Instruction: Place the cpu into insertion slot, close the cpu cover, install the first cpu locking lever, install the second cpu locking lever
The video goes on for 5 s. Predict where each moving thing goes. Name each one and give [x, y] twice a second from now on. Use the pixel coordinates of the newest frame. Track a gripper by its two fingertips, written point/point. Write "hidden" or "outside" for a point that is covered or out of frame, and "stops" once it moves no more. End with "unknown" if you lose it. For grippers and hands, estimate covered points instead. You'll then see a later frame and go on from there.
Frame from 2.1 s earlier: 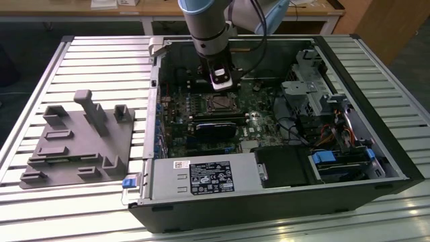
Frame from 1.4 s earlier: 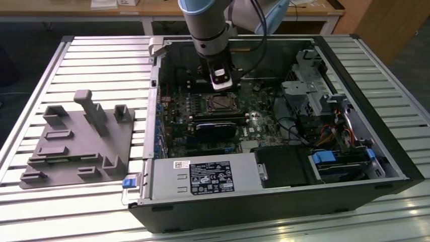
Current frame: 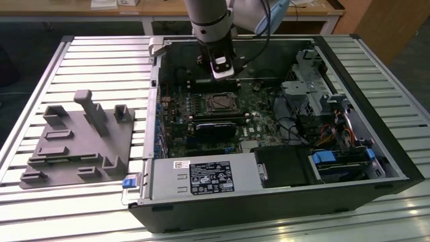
gripper: [226, 87]/[226, 87] [226, 86]/[226, 86] [225, 87]/[225, 87] [224, 90]/[224, 90] [224, 93]/[224, 93] [224, 97]/[224, 97] [223, 100]/[223, 100] stops

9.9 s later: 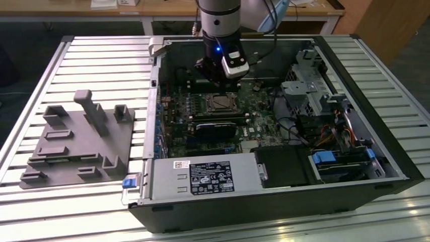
gripper: [225, 96]/[224, 96] [225, 98]/[225, 98] [225, 100]/[225, 100] [226, 103]/[226, 103] [226, 104]/[226, 104] [226, 105]/[225, 105] [224, 105]/[223, 105] [222, 107]/[222, 107] [222, 108]/[221, 108] stops

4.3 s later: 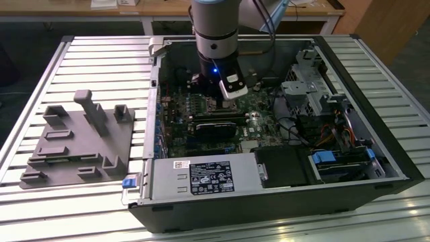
gripper: [222, 109]/[221, 109] [221, 110]/[220, 110] [218, 110]/[218, 110] [217, 111]/[216, 111] [216, 112]/[216, 112] [216, 113]/[216, 113] [215, 113]/[215, 113] [214, 113]/[214, 113] stops

